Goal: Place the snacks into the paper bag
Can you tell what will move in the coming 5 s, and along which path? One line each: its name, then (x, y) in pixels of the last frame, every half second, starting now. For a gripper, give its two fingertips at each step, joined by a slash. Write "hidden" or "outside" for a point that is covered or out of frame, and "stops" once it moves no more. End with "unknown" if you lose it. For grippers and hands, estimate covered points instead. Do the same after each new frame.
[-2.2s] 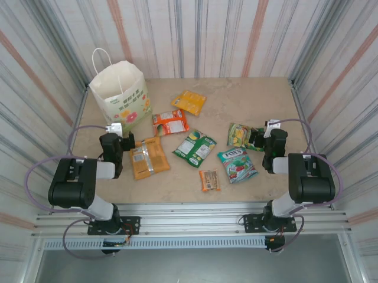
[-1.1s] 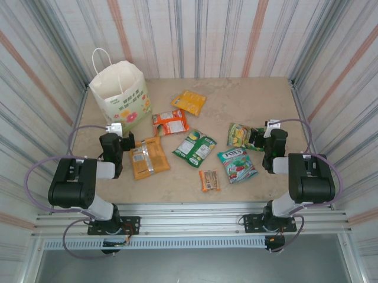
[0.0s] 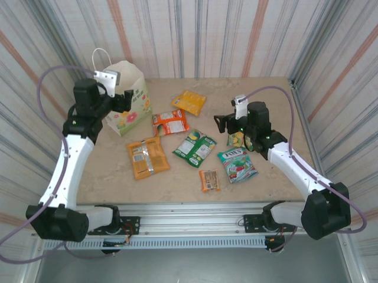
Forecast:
white floral paper bag: (121, 96) (122, 96) (122, 97) (117, 103) (105, 116) (106, 116) (106, 116) (106, 116) (109, 118) (115, 121) (122, 124)
large orange snack pouch with silver stripe: (148, 158) (148, 158) (148, 158) (148, 158) (149, 159) (149, 159) (148, 160) (148, 160) (152, 158) (166, 150) (179, 143)
robot's left gripper: (112, 88)/(132, 92) (118, 89)/(134, 96) (114, 95)/(127, 101) (118, 101)/(119, 101) (116, 108)/(117, 109) (115, 114)/(118, 114) (116, 116)/(117, 116) (119, 116)/(119, 116) (119, 117)/(120, 117) (125, 119)/(126, 119) (137, 123)/(138, 123)
robot's right gripper: (216, 117)/(234, 111) (208, 122)/(226, 114) (207, 127)/(225, 119) (205, 129)/(223, 121) (201, 127)/(218, 120) (167, 127)/(184, 119) (155, 140)/(169, 136) (155, 149)/(166, 147) (154, 147)/(155, 147) (169, 136)/(169, 136) (184, 128)/(184, 128)

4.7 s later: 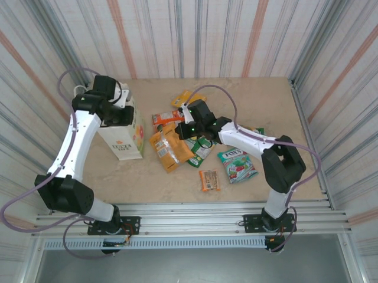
white floral paper bag: (118, 123) (124, 124) (129, 126) stops
large orange snack pouch with silver stripe: (171, 147) (184, 140) (193, 134) (196, 130) (189, 137) (182, 144) (179, 140) (164, 118) (139, 91) (108, 77) (112, 106)
robot's left gripper: (131, 120)/(132, 120) (144, 125)/(147, 125) (136, 121)/(153, 122) (130, 116)/(146, 121) (143, 125)/(153, 139) (163, 133)/(169, 148) (174, 140)/(175, 145) (165, 129)/(165, 129) (128, 92)/(129, 92) (102, 84)/(103, 84) (110, 108)/(110, 108)
robot's right gripper: (176, 131)/(176, 131) (190, 126)/(190, 126) (195, 121)/(195, 121) (197, 120)/(197, 120) (192, 128)/(192, 128) (189, 134)/(189, 134) (188, 133)/(188, 133) (191, 126)/(197, 115) (194, 121)/(202, 111) (193, 122)/(201, 113) (193, 123)/(201, 114)

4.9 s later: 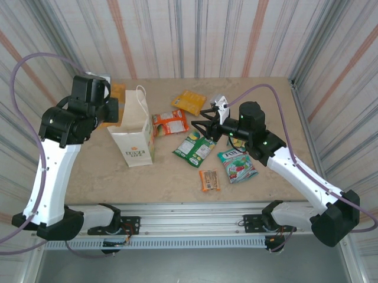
large orange snack pouch with silver stripe: (109, 104) (122, 113) (128, 117) (134, 121) (137, 123) stops
dark green snack pouch: (195, 148) (195, 148) (195, 148) (195, 148) (195, 148) (193, 147) (190, 146) (185, 146) (194, 139) stops
robot's left gripper: (107, 104)/(108, 104) (118, 113)/(118, 113) (119, 114)/(125, 114) (126, 113)/(134, 114) (148, 128)/(155, 131) (151, 128)/(158, 132) (152, 129)/(159, 134) (152, 133)/(158, 137) (152, 132)/(158, 137) (160, 133)/(166, 138) (161, 129)/(169, 139)
robot's right gripper: (193, 123)/(200, 114) (192, 123)/(200, 114) (192, 122)/(200, 114) (193, 125)/(201, 119) (201, 140)/(211, 142) (202, 153)/(212, 156) (200, 149)/(203, 150) (196, 148)/(196, 148) (199, 140)/(199, 140) (202, 142)/(202, 142) (202, 139)/(202, 139)

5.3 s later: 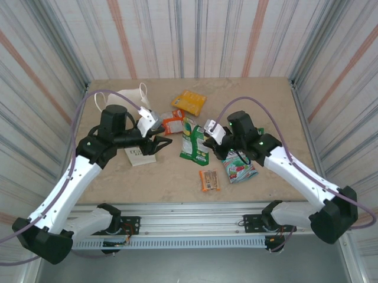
dark green snack pouch: (195, 141) (199, 129) (196, 121) (190, 117) (164, 104) (124, 90) (120, 106) (128, 114) (131, 130) hidden hidden
robot's left gripper: (165, 131)/(171, 141) (176, 129)/(182, 141) (186, 119)/(191, 130) (190, 119)/(192, 123) (162, 102)/(166, 106) (118, 87)/(124, 89) (113, 104)/(119, 105) (126, 112)/(131, 113) (120, 105)/(133, 106) (160, 112)/(170, 117) (209, 137)/(218, 142)
robot's right gripper: (204, 144)/(204, 144) (210, 133)/(210, 133) (209, 124)/(209, 124) (208, 121)/(208, 121) (207, 117)/(214, 107) (201, 118)/(209, 112) (199, 119)/(207, 115) (197, 122)/(206, 119) (203, 120)/(213, 119) (235, 133)/(245, 136) (244, 164)/(254, 171)

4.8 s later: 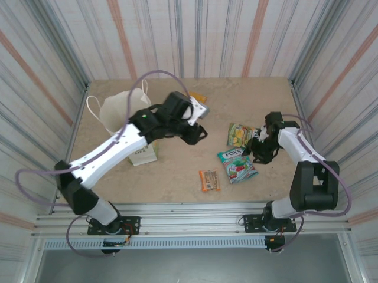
teal Fox's candy bag: (237, 165) (237, 165) (237, 165) (237, 161) (237, 160) (236, 157) (235, 154) (236, 146) (237, 131) (217, 137) (206, 143)
robot's left gripper: (197, 129)/(205, 135) (219, 143)/(227, 147) (224, 151)/(231, 154) (222, 155)/(227, 157) (222, 156)/(226, 158) (222, 156)/(226, 158) (222, 156)/(227, 157) (221, 154)/(227, 156) (213, 125)/(222, 130) (201, 129)/(205, 144) (198, 130)/(200, 148)
robot's right gripper: (242, 155)/(252, 161) (245, 170)/(255, 180) (241, 173)/(250, 183) (243, 159)/(250, 168) (246, 164)/(253, 174) (242, 156)/(247, 164) (236, 152)/(241, 159) (237, 152)/(239, 155) (237, 133)/(239, 133) (218, 146)/(219, 142) (210, 151)/(210, 147)

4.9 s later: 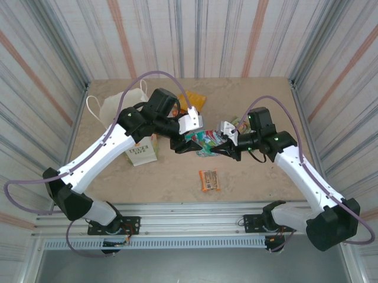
teal Fox's candy bag: (206, 143) (205, 144) (201, 142) (182, 122) (142, 86) (116, 88) (123, 107) (134, 119) hidden (139, 126) hidden
robot's left gripper: (199, 131)/(201, 149) (200, 136)/(201, 149) (200, 144)/(200, 148) (184, 124)/(187, 128) (139, 84)/(144, 86) (106, 89)/(112, 88) (122, 109)/(127, 109) (123, 110)/(132, 108) (142, 126)/(151, 128) (157, 141)/(166, 146) (160, 143)/(168, 147)
robot's right gripper: (211, 151)/(211, 146) (207, 151)/(207, 147) (206, 150)/(206, 144) (209, 131)/(217, 120) (207, 126)/(215, 120) (203, 129)/(211, 124) (202, 130)/(210, 126) (203, 130)/(213, 127) (206, 156)/(218, 155) (213, 180)/(224, 181) (213, 179)/(218, 180)

